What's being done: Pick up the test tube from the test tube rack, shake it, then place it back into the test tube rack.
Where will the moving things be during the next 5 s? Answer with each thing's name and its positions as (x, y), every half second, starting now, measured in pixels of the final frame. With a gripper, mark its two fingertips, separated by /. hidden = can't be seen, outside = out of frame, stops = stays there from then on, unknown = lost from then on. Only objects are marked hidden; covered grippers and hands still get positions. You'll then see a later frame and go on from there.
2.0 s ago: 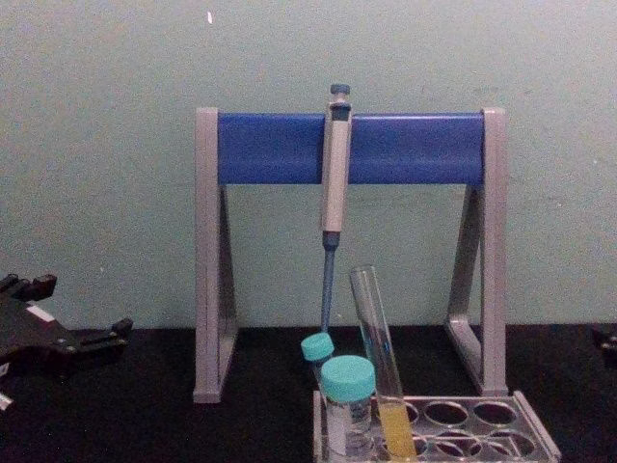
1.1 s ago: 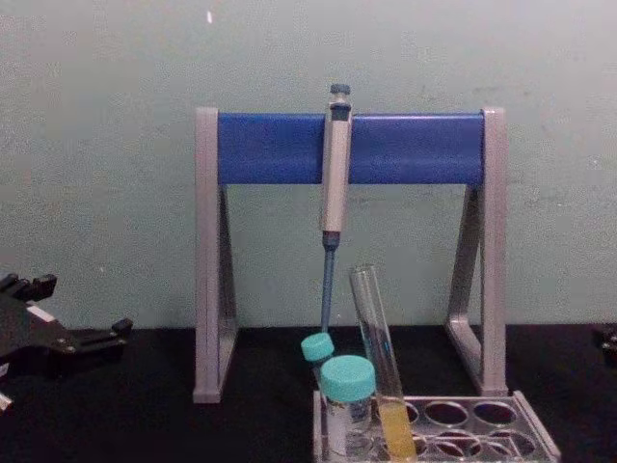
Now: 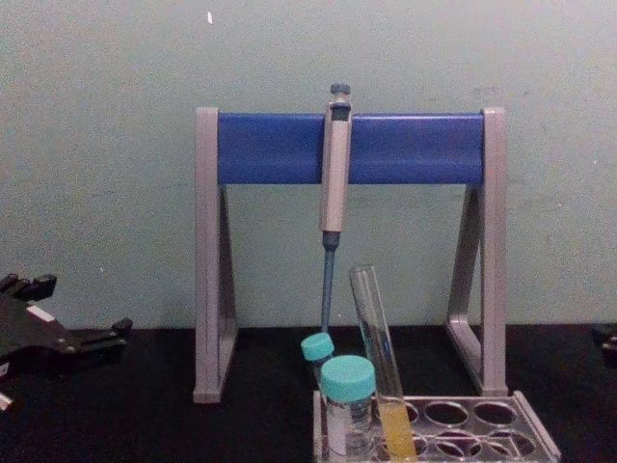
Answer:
robot's right gripper: (600, 331)/outside (600, 331)/outside (606, 338)/outside (601, 356)/outside (502, 384)/(554, 329) (408, 370)/(455, 318) (371, 359)/(420, 313) (348, 359)/(397, 316) (341, 359)/(391, 312) (341, 357)/(392, 310) (350, 347)/(381, 318)

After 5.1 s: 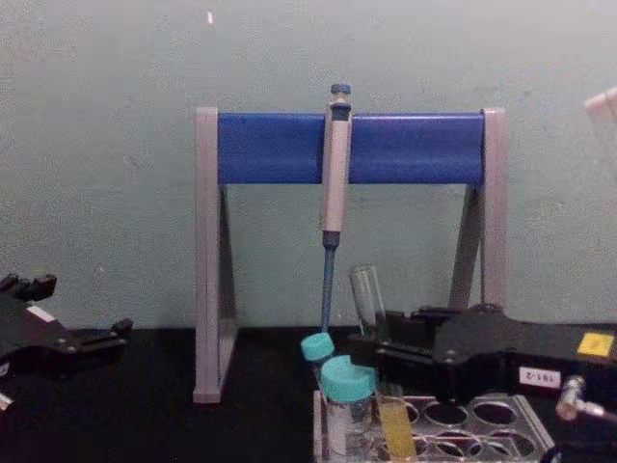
glass test tube with yellow liquid: (383, 372) (383, 372) (383, 372) (399, 336) (417, 287) (435, 208) (440, 201) (473, 214) (427, 223) (422, 211) (439, 202)
robot's right gripper: (353, 344)/(379, 320) (364, 338)/(375, 327) (364, 338)/(375, 327) (375, 310)/(387, 300) (405, 226)/(417, 220) (430, 147)/(444, 144) (423, 145)/(437, 142) (467, 149)/(481, 145) (417, 170)/(431, 166) (397, 139)/(412, 136) (424, 144)/(438, 141)

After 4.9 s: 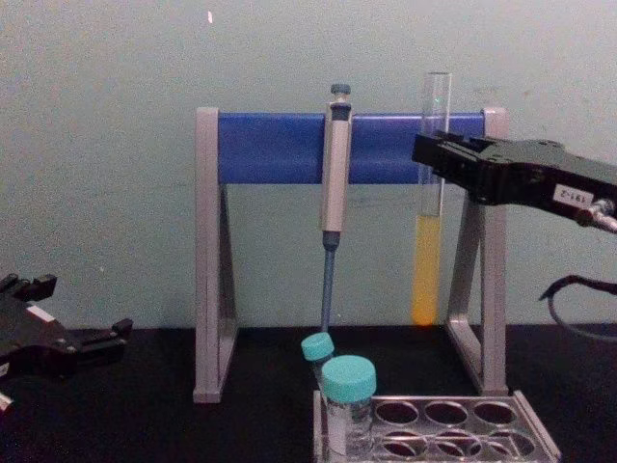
glass test tube with yellow liquid: (430, 198) (477, 218) (414, 223) (423, 204) (454, 201) (455, 225) (407, 214) (425, 204) (427, 226) (425, 256) (421, 287)
robot's right gripper: (421, 144)/(436, 140) (467, 159)/(481, 154) (404, 162)/(419, 157) (406, 140)/(421, 136) (430, 145)/(444, 141) (462, 165)/(477, 159) (390, 148)/(405, 144) (417, 146)/(432, 143) (424, 144)/(439, 140) (416, 183)/(431, 178) (414, 236)/(428, 229)

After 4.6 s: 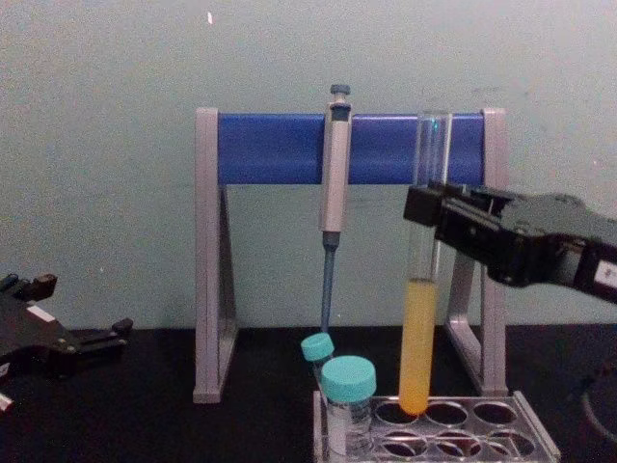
glass test tube with yellow liquid: (424, 262) (421, 294) (417, 325) (413, 349) (405, 365) (401, 371) (401, 372) (396, 369) stops
robot's right gripper: (414, 197)/(429, 191) (413, 241)/(427, 234) (407, 264)/(422, 257) (403, 298)/(418, 289) (393, 325)/(408, 316) (389, 340)/(404, 330) (389, 342)/(403, 332) (371, 354)/(413, 327) (361, 362)/(425, 320) (393, 252)/(460, 217) (560, 248)/outside

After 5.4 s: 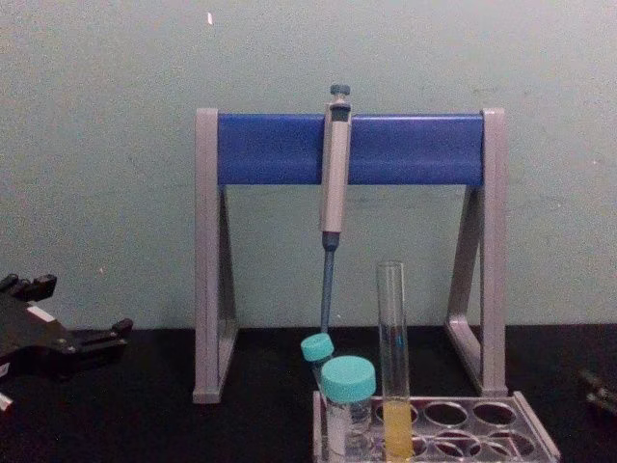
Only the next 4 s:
robot's right gripper: (589, 376)/outside (570, 421)/outside stops

